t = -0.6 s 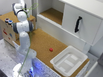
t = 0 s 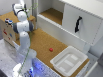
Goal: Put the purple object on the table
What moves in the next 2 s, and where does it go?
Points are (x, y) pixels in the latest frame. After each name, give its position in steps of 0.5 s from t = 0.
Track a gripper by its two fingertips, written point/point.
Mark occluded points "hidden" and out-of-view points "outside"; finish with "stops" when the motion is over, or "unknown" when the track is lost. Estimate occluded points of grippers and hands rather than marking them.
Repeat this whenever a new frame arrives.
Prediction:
small purple block: hidden hidden (31, 24) (36, 27) (44, 34)
gripper: (25, 19)/(23, 18) (27, 18)/(25, 17) (30, 20)/(29, 19) (37, 25)/(35, 25) (45, 32)/(43, 31)

